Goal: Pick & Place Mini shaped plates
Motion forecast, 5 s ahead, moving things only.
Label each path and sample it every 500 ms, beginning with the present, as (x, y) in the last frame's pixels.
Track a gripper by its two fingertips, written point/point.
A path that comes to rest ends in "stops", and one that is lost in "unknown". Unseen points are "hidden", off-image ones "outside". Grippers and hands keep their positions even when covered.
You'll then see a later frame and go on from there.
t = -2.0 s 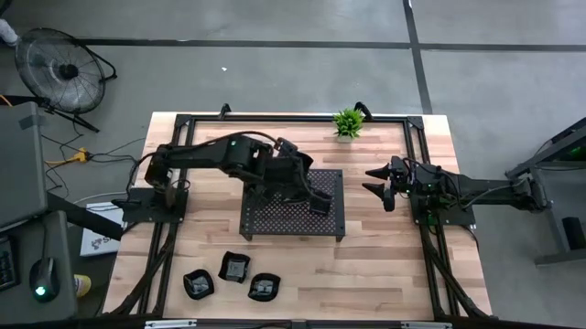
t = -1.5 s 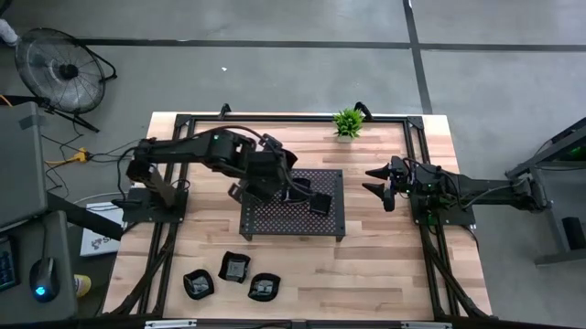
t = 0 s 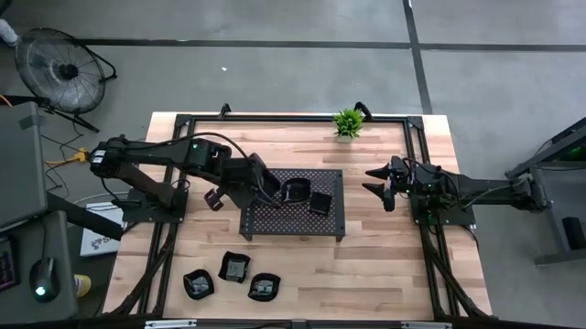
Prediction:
robot's left gripper: (250, 188)/(250, 188) (250, 187)/(250, 187) (251, 189)/(251, 189) (251, 194)/(251, 194) (251, 194)/(251, 194) (252, 193)/(250, 195) (253, 186)/(250, 190) (252, 195)/(250, 200) (241, 237)/(239, 242) (237, 284)/(234, 290) (247, 301)/(245, 307)

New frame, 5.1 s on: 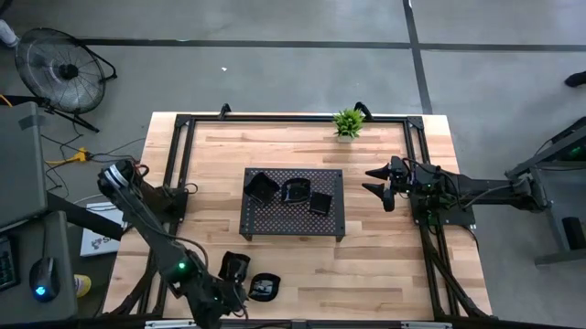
robot's left gripper: (249, 302)/(247, 307) (251, 305)/(249, 310) (256, 299)/(254, 304) (257, 300)/(256, 305) (261, 310)/(260, 312) (264, 317)/(258, 327) (267, 297)/(262, 312) (265, 293)/(261, 306) (265, 290)/(260, 303) (263, 292)/(261, 298) (262, 293)/(261, 295)

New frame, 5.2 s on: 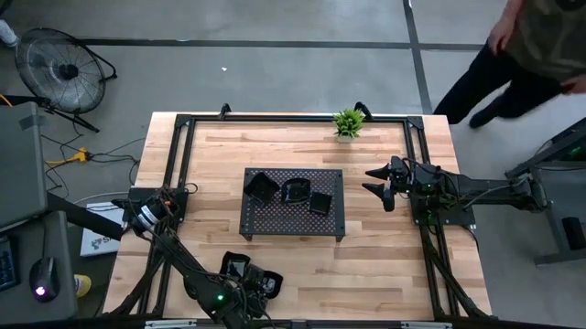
black rounded mini plate: (267, 284) (268, 284) (270, 284) (270, 284) (270, 284) (270, 284) (272, 283) (272, 282) (272, 281) (277, 279) (288, 256)
robot's left gripper: (262, 293)/(262, 294) (263, 296)/(263, 297) (268, 295)/(267, 296) (263, 305)/(260, 311) (269, 289)/(263, 303) (270, 285)/(265, 297) (269, 288)/(266, 295) (267, 290)/(266, 292) (265, 292)/(265, 292) (269, 291)/(269, 291) (282, 269)/(282, 270)

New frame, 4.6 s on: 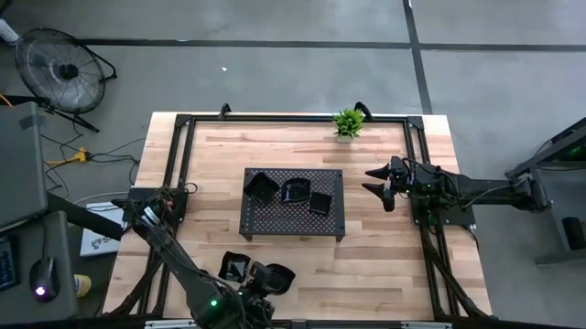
black rounded mini plate: (278, 279) (290, 250) (305, 207) (301, 186) (299, 183) (299, 186) stops
robot's left gripper: (271, 289)/(271, 289) (285, 262)/(285, 262) (306, 220)/(306, 221) (307, 191)/(307, 192) (301, 191)/(301, 191) (303, 195)/(303, 195) (300, 197)/(300, 197) (298, 198)/(298, 198) stops

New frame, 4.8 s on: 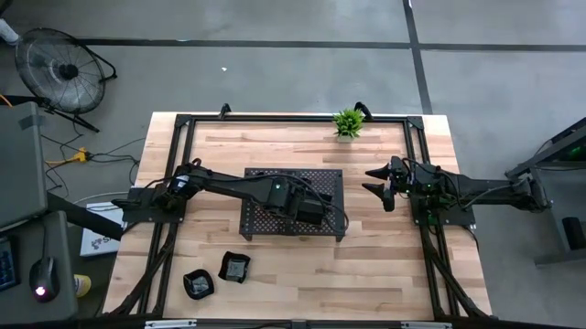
robot's left gripper: (295, 197)/(295, 197) (295, 197)/(295, 197) (295, 197)/(295, 197) (295, 193)/(295, 200) (296, 189)/(295, 200) (296, 190)/(295, 203) (296, 192)/(295, 205) (281, 197)/(282, 211) (233, 217)/(235, 230) (206, 250)/(209, 262) (192, 270)/(193, 282)

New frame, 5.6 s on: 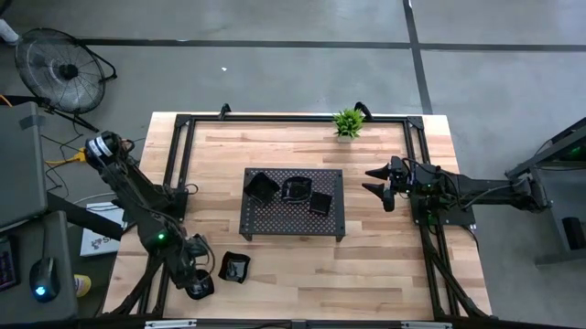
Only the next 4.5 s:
black rounded mini plate: (199, 284) (199, 284) (199, 284) (199, 286) (199, 289) (203, 296) (216, 298) (239, 283) (256, 265) (274, 228)
robot's left gripper: (190, 261)/(192, 272) (194, 264)/(195, 274) (194, 266)/(195, 277) (194, 272)/(194, 278) (194, 278)/(194, 280) (196, 285)/(196, 285) (212, 291)/(212, 291) (235, 271)/(235, 271) (253, 253)/(253, 253) (267, 220)/(267, 220)

